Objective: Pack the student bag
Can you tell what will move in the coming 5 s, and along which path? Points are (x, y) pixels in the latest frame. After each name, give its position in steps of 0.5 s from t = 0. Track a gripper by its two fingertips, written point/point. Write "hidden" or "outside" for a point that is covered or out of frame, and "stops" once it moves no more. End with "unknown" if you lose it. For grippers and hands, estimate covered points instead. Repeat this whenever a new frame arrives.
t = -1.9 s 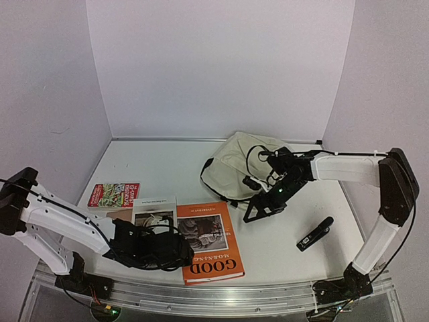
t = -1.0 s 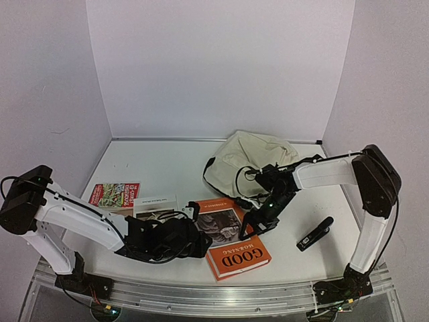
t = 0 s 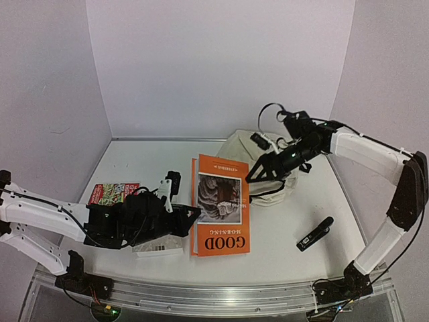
orange Good Morning book: (221, 205) (229, 219) (239, 227) (241, 222) (244, 192) (246, 168) (248, 171) (227, 166) (180, 156) (157, 159) (154, 161)
left gripper: (201, 211)/(198, 217) (208, 218)/(204, 222) (217, 225)/(212, 229) (219, 220)/(208, 206) (213, 204)/(206, 199) (210, 188)/(207, 192) (211, 184)/(209, 187) (200, 178)/(199, 182) (167, 168)/(164, 174) (147, 172)/(145, 179) (144, 175)/(142, 181)
right gripper: (247, 180)/(258, 181) (264, 175)/(271, 177) (268, 205)/(272, 203) (266, 197)/(270, 198) (274, 166)/(277, 168) (281, 143)/(284, 145) (280, 144)/(283, 147) (267, 145)/(276, 149) (257, 164)/(269, 166) (232, 191)/(239, 196) (236, 185)/(242, 188)

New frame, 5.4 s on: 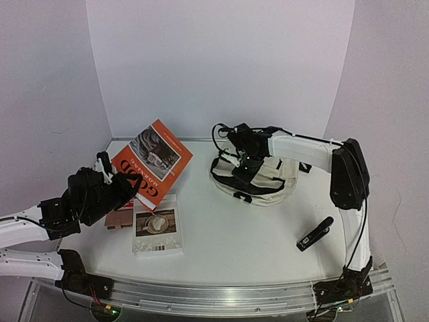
orange Good Morning book: (151, 163) (175, 172) (201, 182) (219, 186) (226, 170) (236, 160) (244, 165) (247, 163) (252, 166) stops
cream backpack: (254, 168) (251, 167) (246, 169) (242, 172) (243, 172) (247, 174) (248, 179) (244, 173) (245, 168) (246, 168) (243, 170)
left gripper: (142, 176)/(139, 183) (161, 184)/(158, 191) (183, 192)/(180, 199) (203, 195)/(198, 202) (215, 178)/(210, 186) (227, 168)/(223, 176) (237, 167)/(233, 175) (238, 162)/(235, 170) (241, 158)/(239, 167) (236, 150)/(233, 162) (225, 140)/(219, 158)
right gripper: (240, 180)/(244, 182) (244, 149)/(248, 151) (246, 130)/(249, 132) (245, 132)/(248, 135) (244, 133)/(247, 136) (242, 132)/(245, 135) (236, 134)/(239, 137) (237, 122)/(240, 125) (238, 116)/(240, 119) (240, 117)/(242, 119) (242, 121)/(245, 123)

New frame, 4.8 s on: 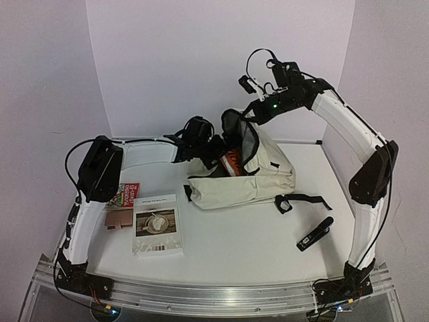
orange Good Morning book: (253, 168) (251, 170) (250, 172) (247, 175) (246, 175) (248, 170) (252, 164) hidden hidden hidden hidden
white book with coffee cup cover: (158, 223) (158, 223) (158, 223) (158, 223) (158, 223) (158, 223) (158, 223) (158, 223) (158, 223) (161, 223) (171, 219)
cream backpack: (244, 168) (243, 173) (242, 174) (241, 178) (240, 179) (241, 175) (244, 170) stops
left gripper: (229, 142)/(224, 158) (219, 141)/(215, 160) (213, 155)/(215, 170) (210, 168)/(209, 180) (202, 172)/(199, 180) (198, 168)/(196, 173) (193, 169)/(178, 180) (167, 187)/(131, 208) (155, 209)/(120, 231) (156, 222)/(123, 243) (159, 218)/(134, 236)
right gripper: (242, 116)/(245, 119) (244, 126)/(247, 128) (249, 133)/(251, 136) (248, 154)/(251, 156) (251, 160)/(254, 162) (256, 151)/(259, 153) (246, 152)/(257, 153) (218, 181)/(239, 181) (203, 207)/(223, 208) (198, 224)/(218, 222) (187, 237)/(207, 233)

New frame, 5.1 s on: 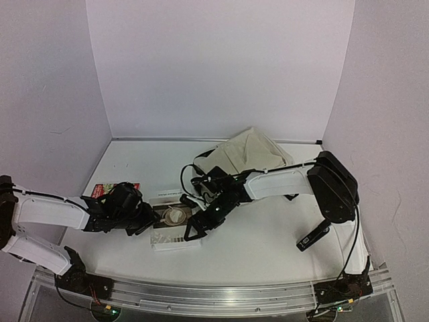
white book with coffee cup cover: (174, 218) (179, 213) (188, 217) (196, 221) (205, 225) (215, 200) (225, 175) (228, 161) (221, 161) (198, 161) (155, 164)
left gripper: (160, 217)/(137, 234) (160, 211)/(154, 220) (168, 210)/(164, 218) (177, 210)/(173, 215) (185, 209)/(182, 213) (185, 199)/(183, 203) (186, 189)/(184, 193) (189, 181)/(188, 185) (196, 176)/(194, 180) (183, 173)/(181, 177) (150, 172)/(147, 178)
right gripper: (186, 239)/(206, 235) (187, 238)/(206, 233) (204, 225)/(218, 222) (222, 211)/(230, 211) (239, 198)/(242, 200) (243, 181)/(245, 183) (246, 164)/(249, 167) (246, 155)/(248, 157) (240, 154)/(243, 157) (226, 159)/(230, 163) (202, 168)/(210, 175)

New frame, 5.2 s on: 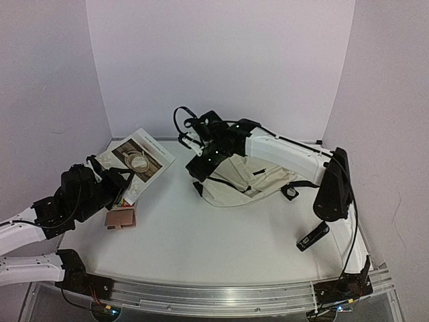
orange Good Morning book: hidden hidden hidden hidden hidden (253, 171) (245, 174) (240, 176) stops
white book with coffee cup cover: (135, 165) (137, 171) (138, 177) (137, 178) (134, 177) (141, 182) (173, 188) (198, 179) (216, 172) (224, 173) (225, 176)
cream backpack: (244, 170) (247, 173) (249, 176) (250, 176) (250, 176) (249, 176) (239, 181) (232, 184) stops
left gripper: (134, 171)/(131, 178) (136, 176)/(133, 183) (138, 182)/(135, 188) (136, 184)/(133, 190) (132, 183)/(129, 189) (140, 189)/(137, 195) (167, 194)/(163, 201) (192, 183)/(187, 191) (212, 177)/(206, 187) (220, 173)/(210, 186) (215, 184)/(207, 195)
right gripper: (191, 172)/(200, 180) (202, 175)/(212, 183) (213, 178)/(224, 186) (209, 187)/(221, 194) (207, 189)/(219, 195) (215, 171)/(221, 175) (218, 151)/(222, 154) (216, 144)/(220, 147) stops

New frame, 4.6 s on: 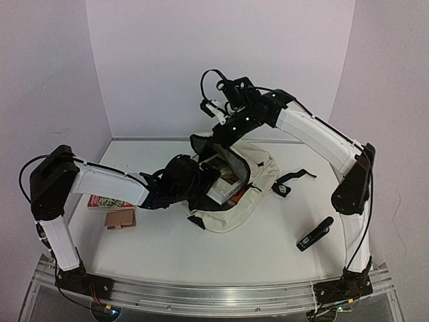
white book with coffee cup cover: (225, 174) (225, 177) (233, 168) (231, 171) (229, 174) hidden hidden hidden hidden hidden hidden
left gripper: (221, 172)/(210, 186) (214, 186)/(207, 197) (223, 174)/(219, 180) (197, 180)/(178, 192) (169, 186)/(135, 206) (159, 192)/(125, 205) (149, 198)/(116, 203) (147, 196)/(121, 201) (148, 193)/(123, 197) (148, 193)/(121, 195) (147, 199)/(121, 197)
right gripper: (216, 143)/(220, 146) (216, 144)/(220, 147) (217, 145)/(221, 148) (217, 157)/(221, 160) (216, 171)/(221, 173) (211, 179)/(223, 178) (206, 187)/(225, 184) (208, 182)/(230, 179) (210, 178)/(233, 174) stops

